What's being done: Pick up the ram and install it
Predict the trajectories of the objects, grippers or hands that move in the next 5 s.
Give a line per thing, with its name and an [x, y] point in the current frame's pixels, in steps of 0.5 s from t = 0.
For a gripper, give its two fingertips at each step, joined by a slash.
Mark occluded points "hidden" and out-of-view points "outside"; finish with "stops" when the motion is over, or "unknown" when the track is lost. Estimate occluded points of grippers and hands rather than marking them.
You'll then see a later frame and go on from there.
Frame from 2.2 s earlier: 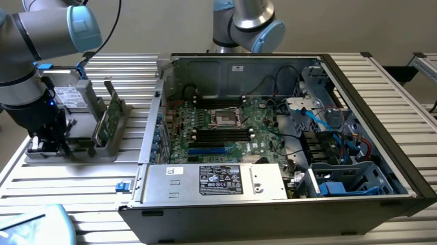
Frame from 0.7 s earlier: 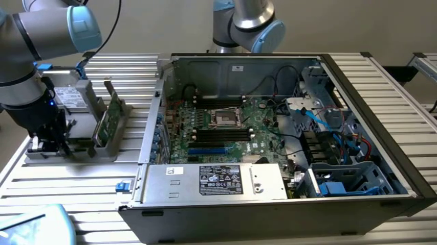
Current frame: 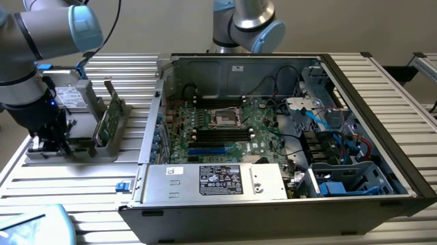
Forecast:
green RAM stick: [58, 154] [58, 153] [58, 151] [58, 150] [58, 149] [57, 149] [55, 146] [53, 143] [52, 140] [54, 134] [56, 129]
gripper: [64, 152]/[64, 153] [64, 151]/[64, 153] [64, 151]/[64, 152] [64, 150]/[63, 151] [63, 149]/[63, 150] [63, 148]/[62, 149] [61, 146]/[61, 147] [59, 142]/[59, 144] [58, 138]/[58, 140] [62, 135]/[61, 136] [64, 130]/[64, 132]

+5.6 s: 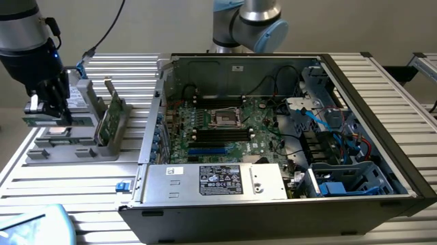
green RAM stick: [59, 122] [65, 118] [72, 115] [79, 108] [86, 101] [93, 95] [102, 90] [111, 85] [121, 81] [134, 79] [146, 77]
gripper: [66, 122]/[66, 123] [72, 118]/[72, 120] [81, 115]/[80, 117] [88, 109]/[88, 111] [95, 102]/[94, 103] [101, 94]/[101, 96] [108, 87]/[107, 89] [119, 84]/[118, 85] [131, 82]/[131, 83] [143, 80]/[143, 81] [155, 78]/[155, 79]

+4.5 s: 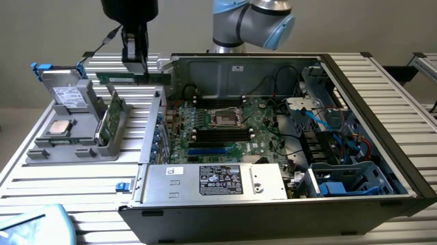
green RAM stick: [134, 79] [146, 77] [159, 75] [171, 73] [184, 73] [195, 72] [206, 73] [212, 76] [217, 79] [223, 82] [224, 85]
gripper: [143, 80]/[143, 81] [155, 78]/[155, 79] [168, 76]/[168, 78] [180, 75]/[180, 76] [192, 73]/[192, 75] [203, 73]/[203, 75] [214, 74]/[214, 76] [222, 77]/[222, 78] [227, 80]/[227, 81] [229, 83]/[230, 84] [230, 86]/[231, 87]

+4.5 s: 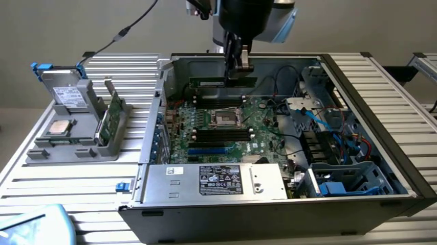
green RAM stick: [223, 82] [224, 85] [225, 88] [226, 90] [227, 93] [227, 96] [227, 100] [227, 103] [227, 105] [228, 108] [228, 110]
gripper: [229, 83]/[230, 84] [230, 86]/[231, 87] [232, 88]/[232, 90] [233, 91]/[234, 92] [234, 94]/[234, 95] [234, 97]/[234, 98] [233, 100]/[234, 102] [233, 103]/[234, 105] [233, 106]/[234, 108] [233, 109]/[234, 110] [234, 110]/[234, 112]

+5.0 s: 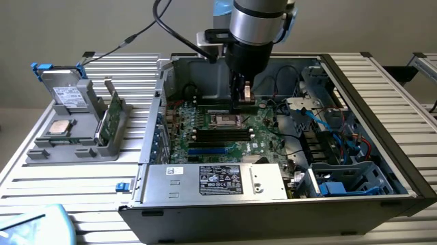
green RAM stick: [228, 110] [228, 112] [229, 114] [228, 115] [228, 117] stops
gripper: [234, 110]/[234, 112] [234, 112]/[235, 114] [235, 114]/[235, 116] [234, 117]/[235, 118] [234, 119]/[234, 121] stops

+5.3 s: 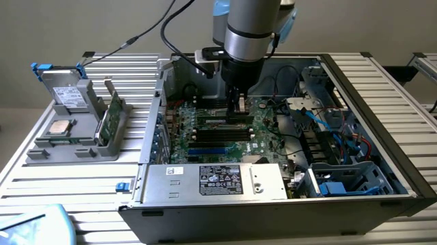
green RAM stick: [225, 120] [224, 122] [224, 124] [223, 127] [223, 128] stops
gripper: [230, 120]/[231, 121] [229, 121]/[230, 123] [229, 123]/[229, 124] [229, 126]/[229, 127] [228, 128]/[229, 129] stops

